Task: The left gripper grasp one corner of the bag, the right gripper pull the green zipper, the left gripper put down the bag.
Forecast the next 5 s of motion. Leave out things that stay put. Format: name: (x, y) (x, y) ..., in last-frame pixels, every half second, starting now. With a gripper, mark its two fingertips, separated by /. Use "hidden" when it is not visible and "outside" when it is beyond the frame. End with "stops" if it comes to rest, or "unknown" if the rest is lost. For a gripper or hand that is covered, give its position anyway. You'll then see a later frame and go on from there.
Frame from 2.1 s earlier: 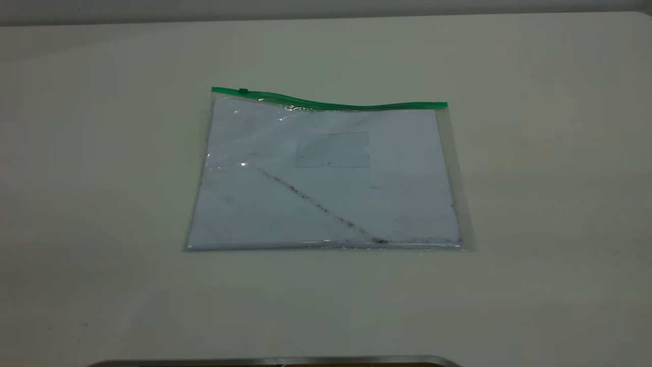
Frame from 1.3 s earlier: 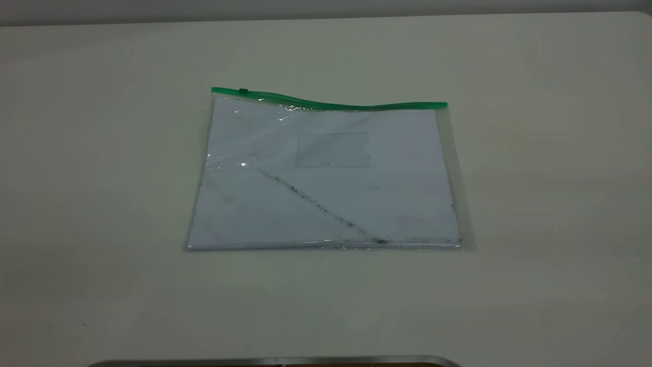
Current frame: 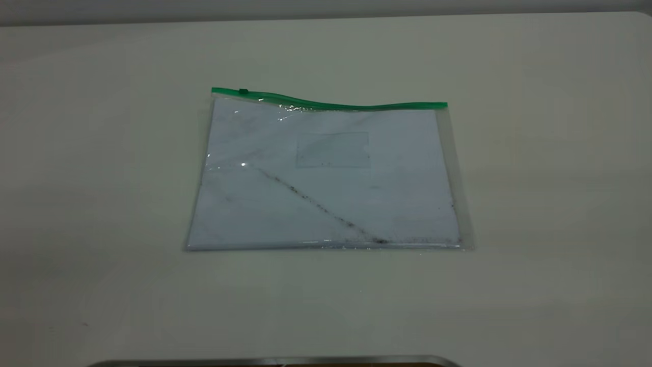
clear document bag with green zipper: (329, 173) (329, 173) (329, 173) (329, 173) (329, 173) (329, 173) (328, 164) (327, 148) (328, 158) (331, 177) (330, 184)
robot's left gripper: outside outside outside (93, 94)/(128, 93) (191, 102)/(215, 96) (211, 118)/(234, 112) (235, 125)/(243, 125) (247, 81)/(249, 83) (273, 67)/(273, 70) (271, 85)/(271, 88) (285, 82)/(284, 85)
robot's right gripper: outside outside outside (376, 55)/(407, 56) (376, 62)/(408, 63) (374, 56)/(406, 59) (374, 55)/(406, 59) (346, 10)/(376, 6) (301, 35)/(324, 30) (295, 47)/(316, 38) (293, 48)/(314, 39)

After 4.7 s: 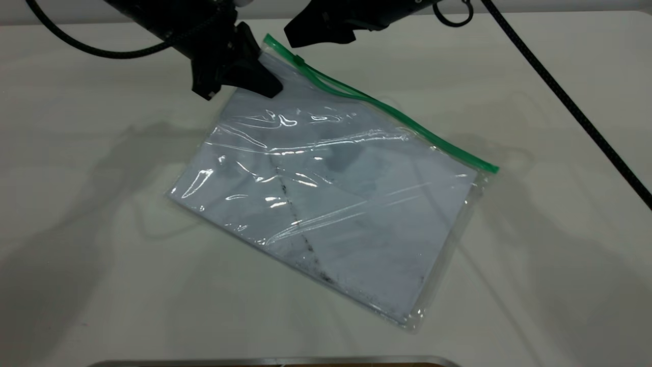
clear document bag with green zipper: (332, 183) (329, 185) (325, 185) (322, 184) (324, 183) (326, 183) (318, 170) (308, 147) (291, 128) (289, 116) (296, 128)
robot's left gripper: (278, 87)/(278, 91) (280, 82)/(279, 85) (277, 83)/(276, 86) (277, 82)/(276, 85) (279, 79)/(279, 82) (280, 78)/(280, 81) (282, 76)/(281, 79) (268, 41)/(268, 44) (260, 23)/(260, 26) (248, 7)/(248, 10) (244, 4)/(244, 7)
robot's right gripper: (291, 35)/(312, 26) (294, 53)/(314, 44) (291, 60)/(310, 52) (289, 57)/(306, 52) (290, 56)/(305, 51) (297, 54)/(299, 54) (301, 57)/(303, 56) (326, 48)/(328, 47) (367, 76)/(368, 75) (418, 98)/(419, 97) (440, 106)/(441, 105)

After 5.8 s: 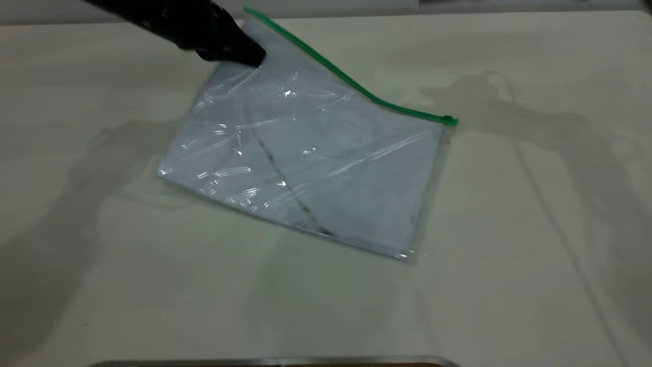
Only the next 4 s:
clear document bag with green zipper: (308, 146) (321, 161) stops
robot's left gripper: (260, 55)/(262, 56) (241, 50)/(262, 49) outside outside outside outside outside outside outside

